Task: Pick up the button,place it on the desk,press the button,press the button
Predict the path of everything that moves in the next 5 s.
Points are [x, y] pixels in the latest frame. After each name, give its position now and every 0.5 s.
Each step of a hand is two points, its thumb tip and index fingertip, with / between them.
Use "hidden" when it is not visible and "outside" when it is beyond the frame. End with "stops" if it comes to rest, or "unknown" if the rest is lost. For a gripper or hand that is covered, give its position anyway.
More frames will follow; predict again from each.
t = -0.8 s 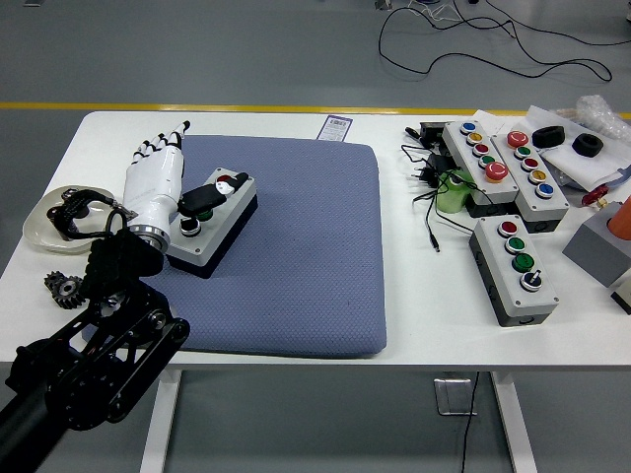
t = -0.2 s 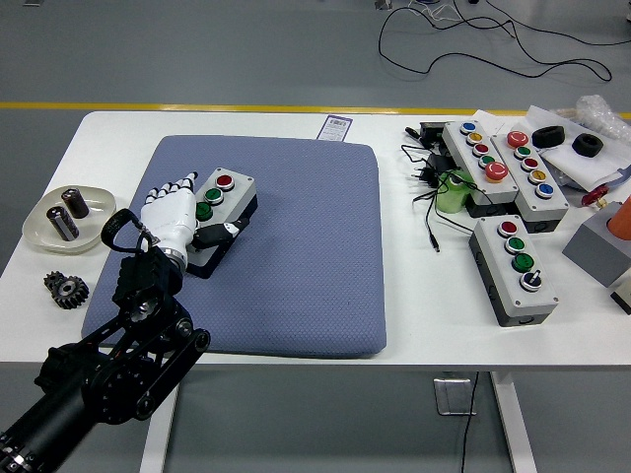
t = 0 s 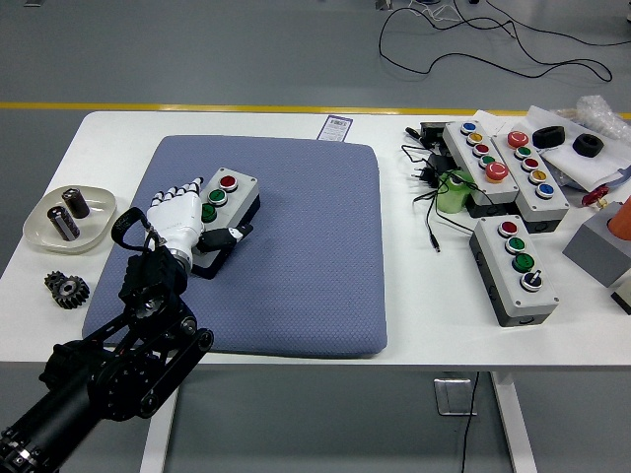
grey push-button box: [216, 223] [221, 222] [219, 221] [215, 216] [221, 206] [248, 236] [259, 251] [251, 256] stops
white and black robot hand: [250, 228]/[201, 179] [250, 243]/[206, 187] [243, 243]/[202, 189] [235, 224]/[193, 186] [240, 219]/[207, 172] [254, 257]/[250, 200] [263, 274]/[268, 216] [248, 280]/[265, 214] [255, 242]/[262, 153] [278, 209]/[264, 184] [275, 226]/[261, 219]

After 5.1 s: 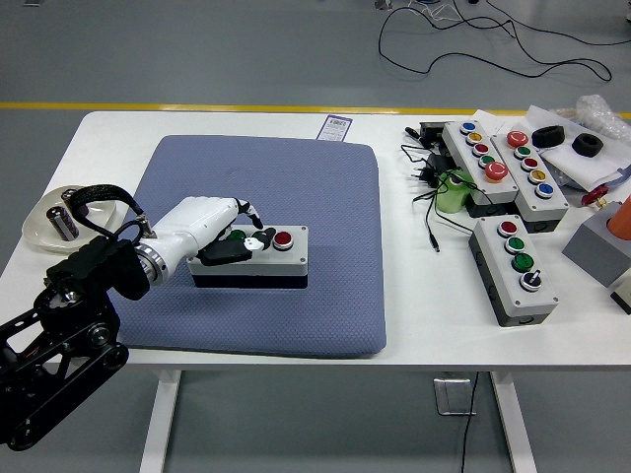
white and black robot hand: [273, 232]/[260, 227] [271, 250]/[262, 239] [285, 240]/[276, 230] [292, 239]/[282, 231] [293, 250]/[284, 240] [288, 235]/[278, 232] [197, 111]/[202, 102] [95, 102]/[115, 102] [88, 103]/[113, 104] [92, 102]/[117, 103] [93, 102]/[119, 102]

